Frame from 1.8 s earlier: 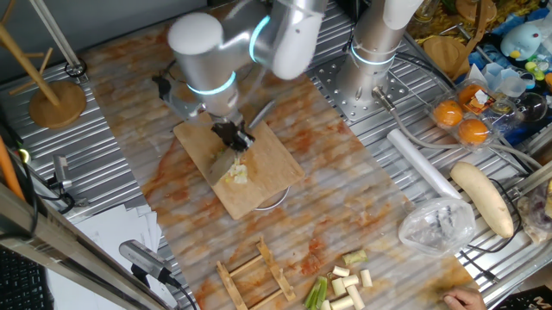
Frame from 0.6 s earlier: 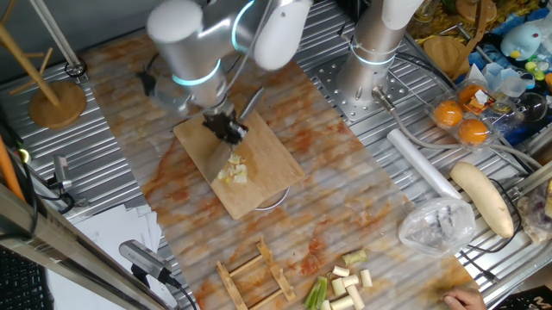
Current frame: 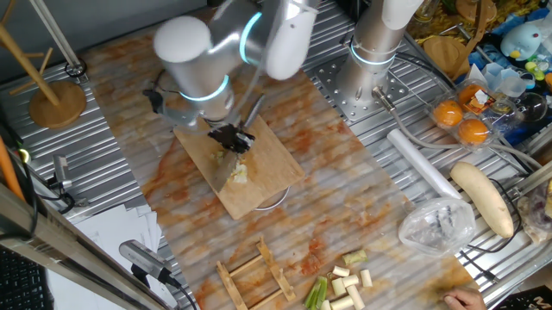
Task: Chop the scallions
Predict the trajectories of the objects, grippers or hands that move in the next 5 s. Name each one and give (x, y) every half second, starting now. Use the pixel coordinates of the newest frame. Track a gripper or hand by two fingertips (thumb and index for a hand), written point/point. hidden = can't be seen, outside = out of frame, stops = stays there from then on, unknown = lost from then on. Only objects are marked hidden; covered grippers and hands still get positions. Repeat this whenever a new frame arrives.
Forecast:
steel kitchen knife: (236, 147) (242, 153) (241, 146) (238, 144) (235, 149) (235, 145) (234, 139) (233, 144) (229, 141) (223, 142) (221, 146)
gripper: (241, 155)/(241, 155) (246, 160)/(245, 160) (246, 158)/(246, 158) (244, 148)/(243, 148) (238, 156)/(238, 156) (238, 152)/(237, 152) (233, 146)/(233, 146) (235, 153)/(234, 153) (233, 147)/(232, 147) (227, 147)/(227, 146) (223, 150)/(223, 150)

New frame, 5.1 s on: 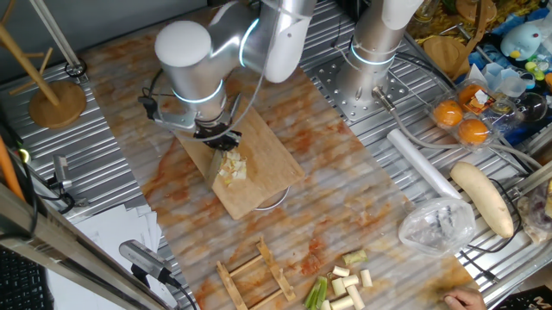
steel kitchen knife: (221, 147) (223, 149) (226, 140) (230, 139) (234, 138) (237, 138) (239, 138) (241, 141) (241, 148) (244, 153) (245, 153)
gray cloth: hidden hidden hidden hidden hidden hidden hidden hidden (409, 286) (365, 219) (278, 166)
hand on the left: outside outside outside outside outside outside outside outside outside (411, 302)/(401, 285) (408, 307)/(395, 295)
hand on the right: (445, 298)/(448, 293) (445, 298)/(448, 293) (445, 298)/(448, 293) (444, 298)/(447, 293) (443, 298)/(445, 293) (440, 297)/(441, 291) (441, 297)/(441, 292) (439, 301)/(438, 294) (414, 295)/(406, 282) (359, 230)/(351, 210) (278, 178)/(263, 162)
gripper: (224, 152)/(224, 152) (225, 155)/(225, 155) (232, 145)/(232, 145) (237, 142)/(237, 142) (239, 142)/(239, 141) (243, 142)/(243, 141) (245, 142)/(244, 142) (247, 146)/(247, 146) (247, 154)/(247, 154) (248, 159)/(248, 158) (251, 158)/(250, 158)

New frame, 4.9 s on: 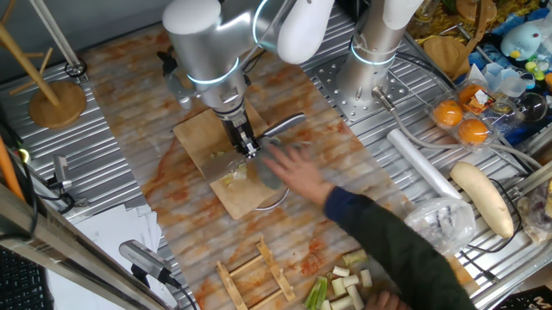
steel kitchen knife: (245, 153) (245, 153) (245, 153) (245, 152) (245, 150) (246, 148) (248, 146) (253, 142) (259, 138) stops
gray cloth: (278, 164) (280, 176) (267, 183) (249, 188) (268, 194) (296, 199) (316, 205) (307, 216) (298, 226) (273, 177) (254, 175)
hand on the right: (278, 176)/(263, 159) (277, 188)/(262, 174) (265, 196)/(250, 181) (250, 203)/(235, 187) (271, 203)/(260, 191) (299, 202)/(296, 194) (321, 205)/(321, 200) (311, 224)/(303, 212) (301, 244)/(285, 224) (261, 191)/(256, 166) (246, 194)/(239, 168)
gripper: (251, 158)/(250, 158) (251, 158)/(251, 158) (251, 158)/(251, 158) (252, 158)/(252, 157) (252, 158)/(252, 157) (252, 157)/(252, 157) (253, 153)/(253, 153) (255, 146)/(255, 147) (257, 140)/(257, 140) stops

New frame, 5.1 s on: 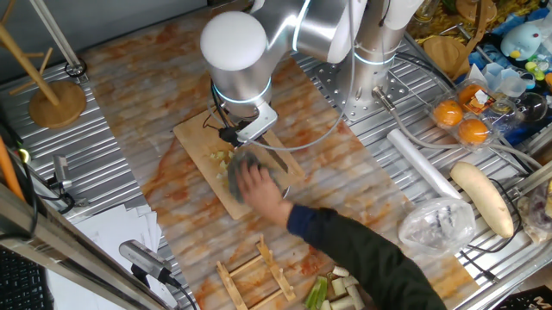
steel kitchen knife: (258, 139) (258, 137) (255, 139) (250, 143) (244, 156) (239, 175) (238, 182) (238, 187) (240, 201) (245, 224) (247, 231)
gray cloth: (251, 177) (250, 191) (297, 233) (314, 211) (314, 200) (325, 231) (317, 286) hidden hidden hidden hidden
wooden knife rack: (255, 281) (255, 281) (255, 281) (255, 281) (255, 281) (255, 281) (255, 281) (255, 281) (255, 281) (256, 277) (258, 262)
hand on the left: outside outside (402, 307)/(389, 295) (404, 308)/(392, 295) (404, 308)/(393, 295) (402, 307)/(391, 294) (399, 306)/(388, 293) (397, 303)/(388, 290) (376, 304)/(368, 291) (320, 299)/(305, 289) (298, 277)/(258, 285)
hand on the right: (244, 197)/(236, 171) (255, 205)/(238, 182) (302, 239)/(296, 222) (316, 208)/(321, 203) (318, 192)/(323, 191) (336, 219)/(339, 219) (323, 277)/(317, 282) outside (391, 279)/(392, 269) (392, 284)/(390, 278) (395, 285)/(393, 279)
gripper: (257, 138)/(257, 138) (257, 138)/(257, 138) (256, 139)/(255, 139) (253, 144)/(253, 144) (248, 161)/(247, 161) (244, 178)/(243, 178) (241, 191)/(241, 191) (241, 192)/(241, 191) (250, 211)/(250, 211) (251, 228)/(251, 228) (253, 239)/(252, 239)

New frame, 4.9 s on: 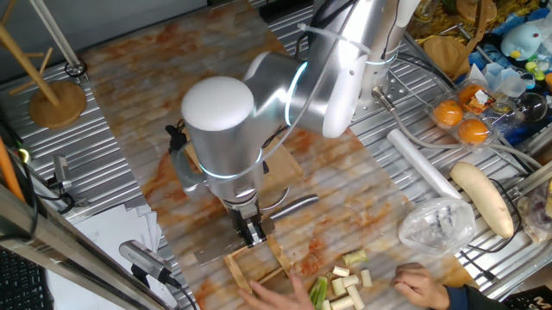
steel kitchen knife: (248, 232) (246, 226) (245, 220) (245, 227) (244, 229) stops
hand on the left: (292, 274)/(251, 282) (320, 292)/(291, 291) (347, 307)/(334, 288) stops
gripper: (253, 240)/(253, 239) (251, 232)/(251, 231) (249, 225)/(249, 224) (248, 233)/(248, 233) (245, 237)/(245, 236) (246, 235)/(246, 235) (246, 236)/(246, 236) stops

